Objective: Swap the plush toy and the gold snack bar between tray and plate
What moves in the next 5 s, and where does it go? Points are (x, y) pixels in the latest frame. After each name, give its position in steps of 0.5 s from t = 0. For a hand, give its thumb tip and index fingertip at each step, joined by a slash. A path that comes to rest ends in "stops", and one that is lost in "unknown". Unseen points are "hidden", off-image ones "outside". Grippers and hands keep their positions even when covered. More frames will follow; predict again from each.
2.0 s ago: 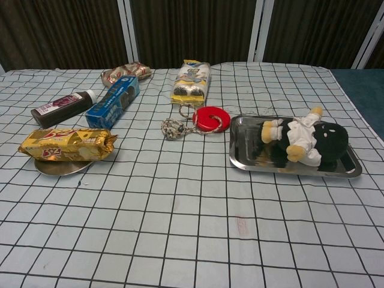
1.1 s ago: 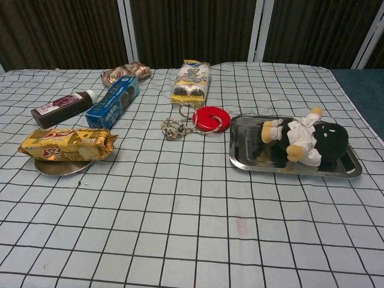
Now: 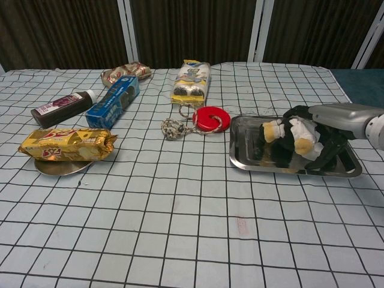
black and white plush toy: (307, 137) (310, 137) (265, 135) (213, 139) (182, 147) (177, 152) stops
left robot hand: outside outside outside outside outside outside outside (15, 160)/(44, 115) (35, 160)/(64, 118) (59, 159)/(86, 121) (62, 158)/(83, 126)
right robot hand: (306, 167)/(283, 116) (295, 157)/(286, 121) (251, 156)/(242, 115) (203, 160)/(192, 118) (179, 170)/(161, 118) (217, 150)/(191, 86) outside outside outside outside outside

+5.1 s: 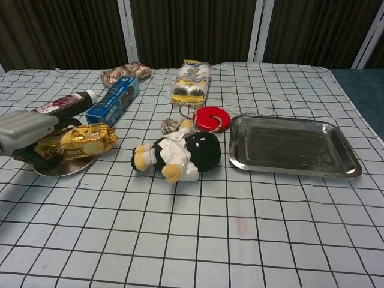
black and white plush toy: (178, 152) (178, 152) (178, 152) (178, 152) (178, 152) (178, 152) (178, 152) (178, 153) (180, 154) (181, 150) (166, 137)
gold snack bar: (67, 143) (65, 133) (81, 150) (122, 188) (149, 200) (153, 208) stops
left robot hand: (62, 158)/(82, 127) (60, 146)/(74, 114) (74, 167)/(91, 127) (112, 205)/(131, 164) (133, 215)/(154, 175) (126, 204)/(161, 153) (125, 164)/(154, 111) (154, 159)/(184, 112) (171, 168)/(199, 126) (178, 165)/(204, 128) (168, 143)/(186, 115)

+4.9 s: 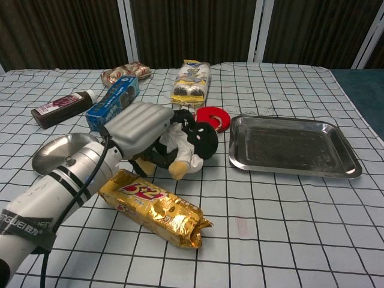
black and white plush toy: (175, 146) (131, 98) (63, 121) (76, 149) (86, 146) stops
gold snack bar: (153, 208) (153, 208) (153, 208) (153, 208) (153, 208) (153, 208) (153, 208) (153, 208) (153, 208) (144, 209) (150, 192)
left robot hand: (177, 153)/(194, 126) (131, 104)/(151, 73) (62, 126)/(86, 98) (70, 156)/(101, 116) (67, 133)/(91, 88) outside outside outside outside outside outside
right robot hand: outside outside outside outside outside outside (350, 126)/(320, 103) (231, 192)/(199, 119) (163, 223)/(140, 150) (153, 227)/(145, 177) (157, 212)/(155, 173)

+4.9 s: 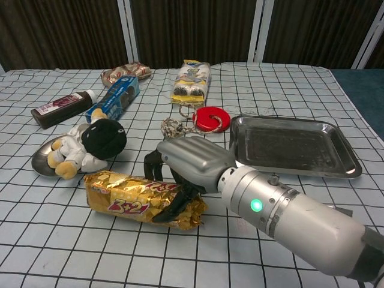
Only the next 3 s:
gold snack bar: (145, 200) (171, 160) (298, 88) (304, 127) (306, 143) stops
right robot hand: (152, 220)/(150, 181) (176, 180)/(175, 142) (299, 104)/(302, 65) (319, 125)/(308, 82) (355, 102)/(340, 62) (383, 71)/(370, 34) outside

